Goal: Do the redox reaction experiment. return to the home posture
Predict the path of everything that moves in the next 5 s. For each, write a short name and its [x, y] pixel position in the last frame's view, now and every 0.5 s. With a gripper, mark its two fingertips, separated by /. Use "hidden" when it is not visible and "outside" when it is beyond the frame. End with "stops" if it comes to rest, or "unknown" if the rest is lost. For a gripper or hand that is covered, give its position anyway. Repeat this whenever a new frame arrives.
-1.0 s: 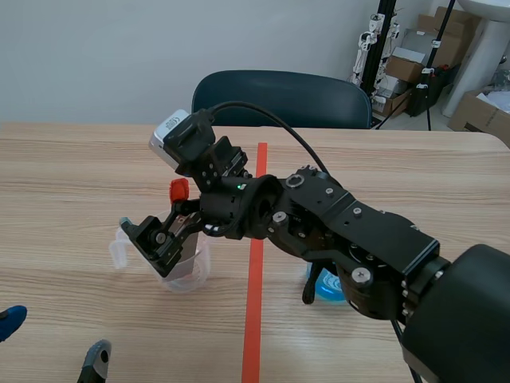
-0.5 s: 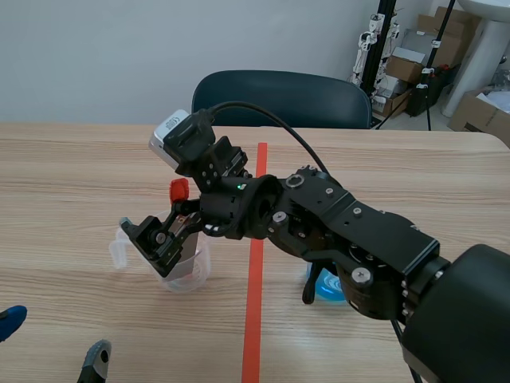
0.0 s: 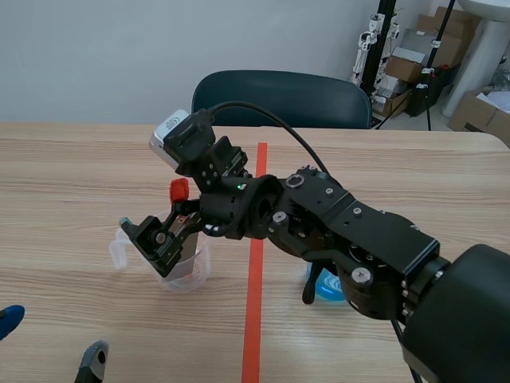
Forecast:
metal sheet with red clip: [178, 235] [175, 235] [179, 251] [182, 267] stops
left gripper: [22, 310]/[103, 344] outside outside outside outside [55, 117]/[104, 187] [55, 123]/[104, 194] [56, 132]/[104, 204] [56, 139]/[104, 211] stops
right gripper: [180, 165]/[124, 221] [146, 127]/[82, 187] [214, 67]/[146, 124] [281, 8]/[210, 61] [349, 54]/[285, 116] [417, 100]/[359, 170] [452, 100]/[386, 173] [478, 89]/[402, 163] [498, 82]/[414, 156] [493, 89]/[410, 164] [492, 90]/[409, 166]

